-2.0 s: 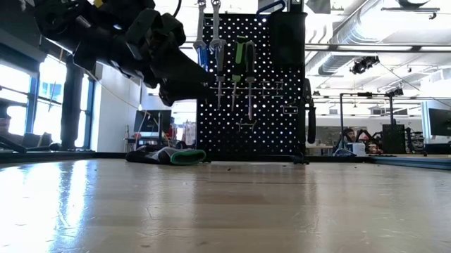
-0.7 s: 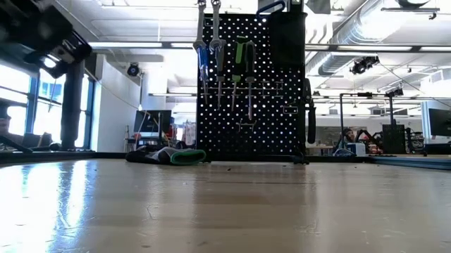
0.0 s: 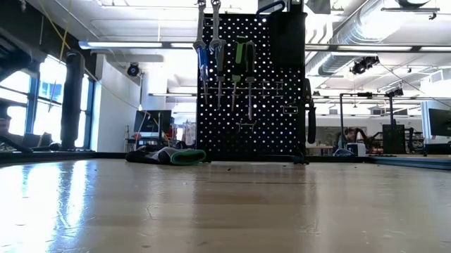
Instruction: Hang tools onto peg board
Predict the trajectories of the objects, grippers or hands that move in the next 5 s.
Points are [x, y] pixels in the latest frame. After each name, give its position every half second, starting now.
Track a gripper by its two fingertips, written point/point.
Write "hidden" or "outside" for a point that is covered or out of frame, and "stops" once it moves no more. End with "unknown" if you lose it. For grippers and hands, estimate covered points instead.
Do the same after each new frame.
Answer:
tape measure: hidden hidden hidden hidden hidden [171, 130] [190, 129] [222, 128] [253, 127] [273, 118] [283, 113]
robot's left gripper: outside outside outside outside outside [141, 107]/[141, 107] [231, 83]/[231, 83] [267, 79]/[267, 79] [267, 98]/[267, 98] [290, 87]/[290, 87] [297, 73]/[297, 73]
robot's right gripper: outside outside outside outside outside outside [350, 49]/[331, 56] [347, 101]/[341, 97] [339, 117]/[339, 113] [331, 98]/[337, 96] [322, 77]/[325, 78]

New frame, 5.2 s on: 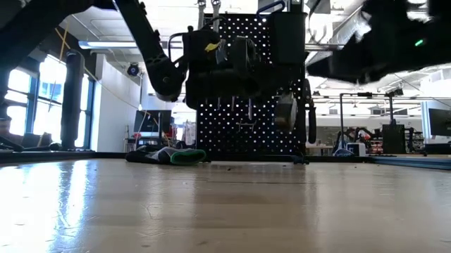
tape measure: [285, 113] [287, 104] [285, 100] [286, 105] [288, 114] [296, 119] [305, 123] [311, 132] stops
robot's left gripper: [299, 73]/[299, 73] [300, 63]/[300, 63] [301, 61]/[301, 61] [302, 70]/[302, 70] [301, 77]/[301, 77] [289, 82]/[286, 75] [275, 66]/[268, 54] [261, 54]/[254, 43] stops
robot's right gripper: [306, 67]/[307, 71] [291, 70]/[293, 75] [275, 73]/[277, 77] [279, 75]/[279, 76] [280, 84]/[280, 84] [282, 89]/[282, 89] [297, 95]/[297, 95] [303, 108]/[303, 108] [303, 114]/[303, 114] [302, 116]/[302, 116] [300, 110]/[300, 110]

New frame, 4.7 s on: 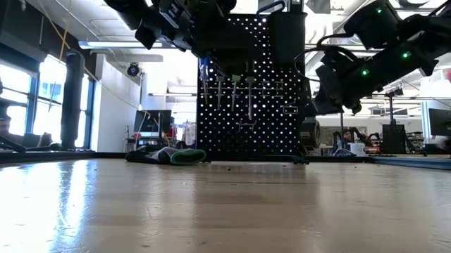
tape measure: [309, 134] [309, 135] [308, 139] [307, 146] [302, 142] [304, 138] [312, 134] [309, 136] [310, 143] [310, 145] [309, 148]
robot's right gripper: [301, 113]/[301, 113] [301, 113]/[301, 113] [300, 114]/[300, 114] [298, 129]/[298, 129] [294, 122]/[294, 122] [293, 119]/[293, 119] [303, 117]/[303, 117] [301, 116]/[301, 116] [301, 126]/[301, 126] [300, 127]/[300, 127] [298, 130]/[299, 130]

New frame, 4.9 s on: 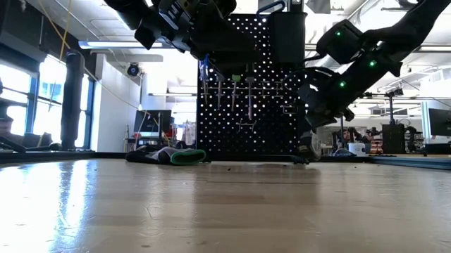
robot's left gripper: [259, 57]/[254, 47] [258, 60]/[252, 50] [252, 69]/[246, 59] [247, 78]/[241, 70] [230, 110]/[224, 103] [243, 95]/[239, 89] [245, 93]/[241, 87] [238, 101]/[233, 96] stops
robot's right gripper: [299, 129]/[299, 130] [295, 129]/[302, 131] [302, 111]/[309, 115] [317, 91]/[319, 101] [332, 96]/[332, 104] [365, 73]/[362, 77] [415, 105]/[404, 104] [424, 122]/[410, 121] [448, 136]/[431, 134] [447, 148]/[429, 146] outside/[431, 149]

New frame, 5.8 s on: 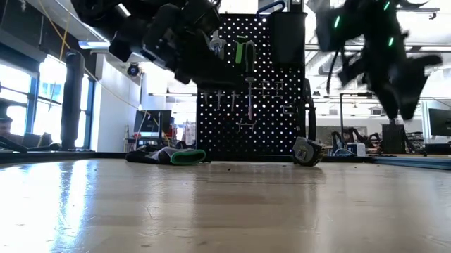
robot's left gripper: [246, 89]/[242, 83] [265, 84]/[264, 79] [273, 106]/[272, 102] [280, 94]/[280, 89] [280, 96]/[279, 91] [280, 96]/[279, 91] [279, 96]/[278, 91] [278, 99]/[276, 94] [278, 97]/[275, 92] [276, 102]/[272, 97] [275, 103]/[271, 100]
robot's right gripper: [409, 121]/[396, 119] [414, 73]/[398, 81] [434, 110]/[420, 113] outside/[436, 138] outside outside outside outside outside outside [445, 175]/outside

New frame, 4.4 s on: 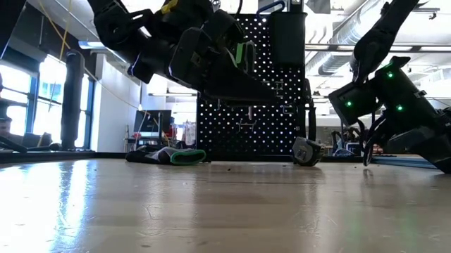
small silver metal tool: hidden [448, 167] [446, 166] [438, 166] [429, 165] [425, 165] [424, 165] [424, 165] [418, 165] [411, 166] [404, 166]
robot's right gripper: outside [446, 176]/outside [441, 176]/outside [403, 170]/[419, 163] [409, 151]/[429, 145] [416, 172]/[437, 166] [421, 178]/[437, 175] [422, 167]/[436, 163] [409, 166]/[423, 162] [420, 166]/[432, 163] [416, 167]/[428, 164]

